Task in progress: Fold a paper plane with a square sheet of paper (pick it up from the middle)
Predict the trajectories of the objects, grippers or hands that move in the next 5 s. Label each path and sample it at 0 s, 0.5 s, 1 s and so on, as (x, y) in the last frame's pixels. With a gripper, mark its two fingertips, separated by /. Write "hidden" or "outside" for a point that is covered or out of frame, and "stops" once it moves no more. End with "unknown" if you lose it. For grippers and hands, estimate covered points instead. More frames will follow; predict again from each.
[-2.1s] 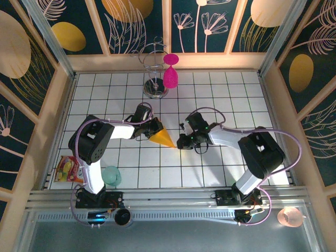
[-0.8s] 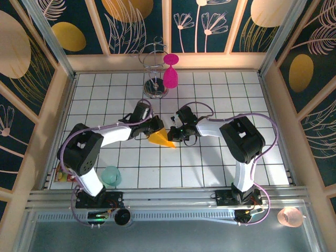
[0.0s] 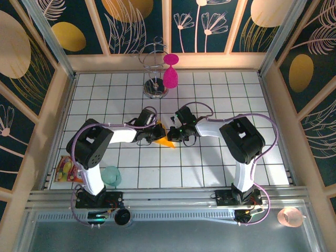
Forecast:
orange folded paper: (159, 135) (157, 133) (156, 131) (156, 130) (156, 130) (156, 130) (156, 129) (156, 129) (156, 129) (156, 128) (158, 124)
robot's left gripper: (164, 135)/(164, 135) (153, 127)/(153, 127) (139, 118)/(139, 118) (140, 117)/(140, 116) (156, 126)/(156, 126) (156, 125)/(156, 125) (155, 125)/(155, 125) (156, 124)/(156, 124) (154, 115)/(159, 112) (141, 120)/(148, 113) (141, 118)/(149, 109)
robot's right gripper: (169, 140)/(169, 140) (169, 139)/(169, 139) (169, 137)/(169, 137) (168, 137)/(168, 137) (168, 137)/(168, 137) (161, 127)/(161, 127) (161, 132)/(161, 132) (173, 144)/(173, 144) (171, 128)/(175, 130) (163, 119)/(168, 120) (160, 120)/(161, 120)

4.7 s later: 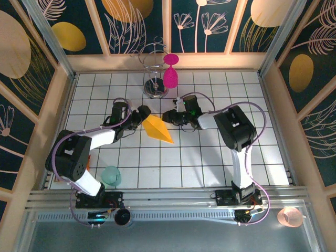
orange folded paper: (156, 128) (160, 121) (162, 114) (163, 110) (163, 107) (163, 107) (163, 107) (159, 108) (150, 112) (151, 114) (153, 117)
robot's left gripper: (142, 119)/(149, 111) (140, 116)/(148, 107) (147, 111)/(154, 104) (157, 109)/(162, 106) (162, 110)/(166, 108) (164, 107)/(165, 106) (164, 107)/(165, 107) (162, 109)/(163, 109) (152, 111)/(152, 111) (150, 116)/(151, 116) (156, 120)/(157, 120)
robot's right gripper: (161, 118)/(164, 120) (159, 117)/(159, 117) (165, 105)/(165, 105) (168, 101)/(168, 101) (168, 99)/(168, 99) (169, 98)/(169, 98) (169, 100)/(169, 100) (180, 98)/(181, 102) (198, 99)/(206, 105) (205, 100)/(218, 109) (209, 104)/(222, 113)

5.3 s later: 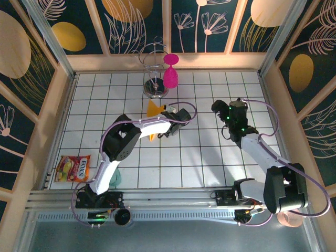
orange folded paper: (154, 117) (158, 120) (167, 129) (172, 129) stops
robot's left gripper: (156, 121)/(158, 121) (159, 123)/(164, 125) (170, 127)/(178, 128) (171, 125)/(180, 125) (162, 130)/(171, 128) (162, 131)/(171, 129) (161, 134)/(169, 130) stops
robot's right gripper: (217, 104)/(228, 114) (216, 106)/(228, 116) (216, 105)/(227, 115) (214, 106)/(224, 115) (211, 106)/(221, 116) (209, 107)/(218, 116) (183, 123)/(190, 130) (176, 133)/(181, 137) (174, 132)/(178, 136) (174, 133)/(179, 137) (173, 132)/(176, 135)

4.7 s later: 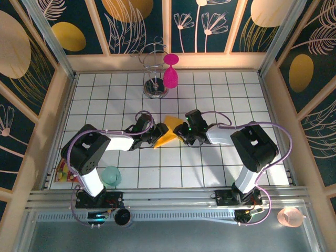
orange folded paper: (170, 130) (170, 130) (170, 130) (174, 127) (177, 124) (177, 126) (176, 127) (175, 128) (176, 130) (176, 132) (174, 133)
robot's left gripper: (161, 135)/(167, 130) (162, 135)/(168, 130) (162, 135)/(168, 130) (160, 126)/(171, 126) (165, 125)/(175, 132) (169, 129)/(175, 135) (169, 131)/(173, 136) (171, 132)/(173, 134) (171, 136)/(171, 136) (175, 139)/(175, 139) (173, 138)/(173, 138)
robot's right gripper: (174, 133)/(178, 137) (173, 132)/(175, 135) (174, 132)/(174, 132) (180, 128)/(180, 128) (182, 126)/(182, 127) (180, 127)/(180, 127) (178, 126)/(178, 126) (177, 127)/(178, 128) (182, 116)/(188, 125) (186, 118)/(193, 126) (184, 122)/(192, 129)

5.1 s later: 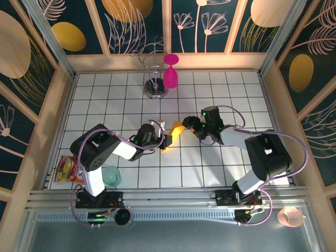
robot's left gripper: (172, 138)/(173, 138) (171, 137)/(171, 137) (171, 138)/(171, 138) (170, 138)/(170, 138) (169, 138)/(171, 137) (167, 138)/(170, 136) (162, 138)/(167, 137) (163, 140)/(167, 139) (162, 141)/(165, 141) stops
robot's right gripper: (183, 124)/(191, 130) (178, 127)/(186, 132) (175, 128)/(184, 132) stops

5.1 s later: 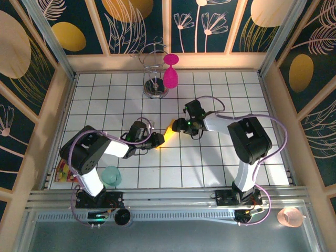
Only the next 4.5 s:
robot's right gripper: (174, 130)/(183, 132) (174, 130)/(183, 132) (174, 130)/(183, 132) (174, 130)/(183, 132) (174, 130)/(183, 132) (174, 130)/(183, 132) (175, 130)/(183, 132) (177, 123)/(186, 125) (165, 125)/(169, 126) (166, 131)/(169, 132)

